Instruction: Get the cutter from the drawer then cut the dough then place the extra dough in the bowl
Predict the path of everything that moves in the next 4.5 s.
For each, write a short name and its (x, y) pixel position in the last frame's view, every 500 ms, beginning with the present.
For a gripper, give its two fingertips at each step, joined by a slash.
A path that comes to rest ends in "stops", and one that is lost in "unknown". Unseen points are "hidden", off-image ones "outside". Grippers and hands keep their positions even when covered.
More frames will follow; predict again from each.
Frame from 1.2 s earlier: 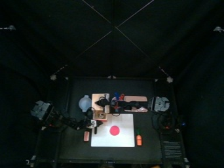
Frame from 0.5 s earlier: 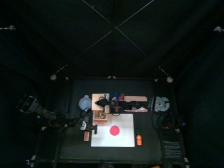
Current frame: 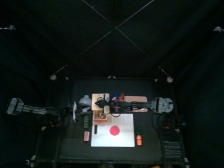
round metal cutter: (102, 115) hidden hidden (102, 115) hidden hidden hidden (113, 114) (119, 119) (124, 123)
left gripper: (91, 113)/(87, 105) (90, 109)/(88, 102) (91, 113)/(90, 105) (91, 113)/(90, 105) (91, 112)/(90, 105) (91, 112)/(89, 104) (91, 111)/(89, 104) (91, 110)/(89, 103) (90, 105)/(87, 100) (90, 101)/(85, 96)
right gripper: (95, 103)/(95, 102) (102, 115)/(102, 113) (101, 117)/(101, 113) (100, 117)/(100, 113) (100, 116)/(100, 113) (100, 115)/(100, 113) (101, 115)/(101, 113) (112, 115)/(112, 113) (118, 118)/(117, 117) (123, 122)/(123, 120)

